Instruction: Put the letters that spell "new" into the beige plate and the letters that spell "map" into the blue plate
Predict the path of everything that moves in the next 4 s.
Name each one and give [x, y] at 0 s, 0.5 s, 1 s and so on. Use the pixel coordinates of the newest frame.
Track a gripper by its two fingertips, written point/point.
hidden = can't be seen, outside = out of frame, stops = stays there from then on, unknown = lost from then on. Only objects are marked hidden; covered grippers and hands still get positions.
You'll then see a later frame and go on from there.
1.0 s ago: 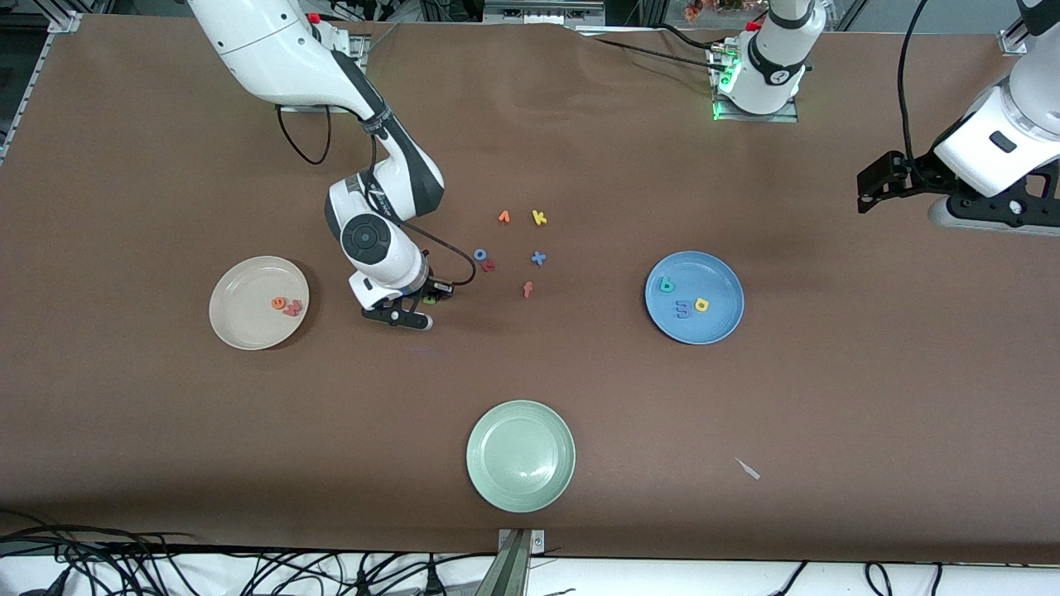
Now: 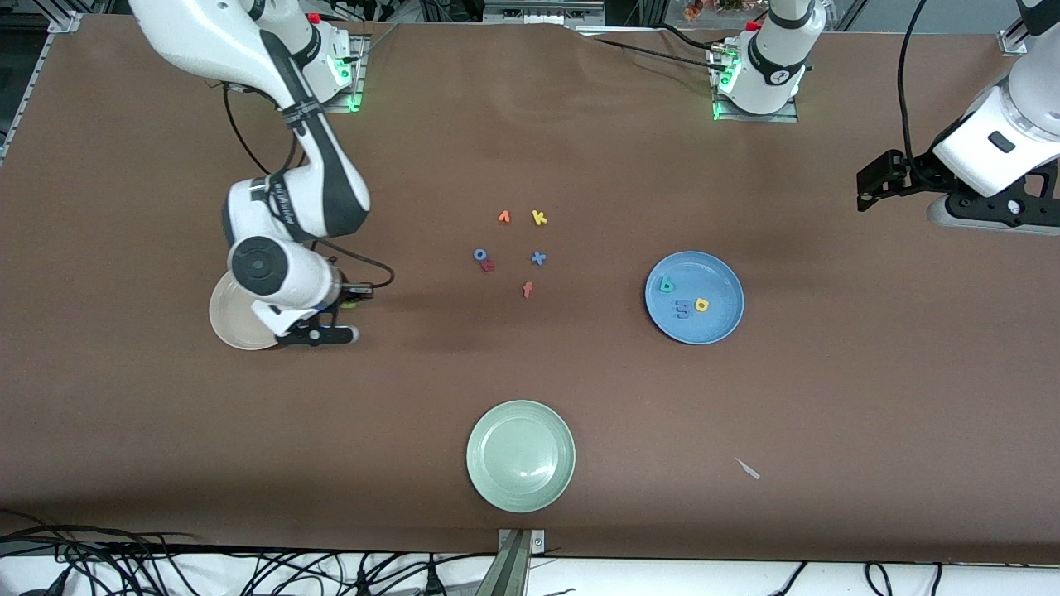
small green letter: [348, 305] [314, 295] [295, 291] stops
robot's right gripper: [342, 297]/[355, 297] [275, 288]/[287, 288] [251, 282]/[289, 283] [242, 266]/[295, 266] [227, 253]/[284, 251] [196, 238]/[254, 235] [117, 191]/[178, 192] [127, 198]/[187, 200] [125, 200]/[186, 202]

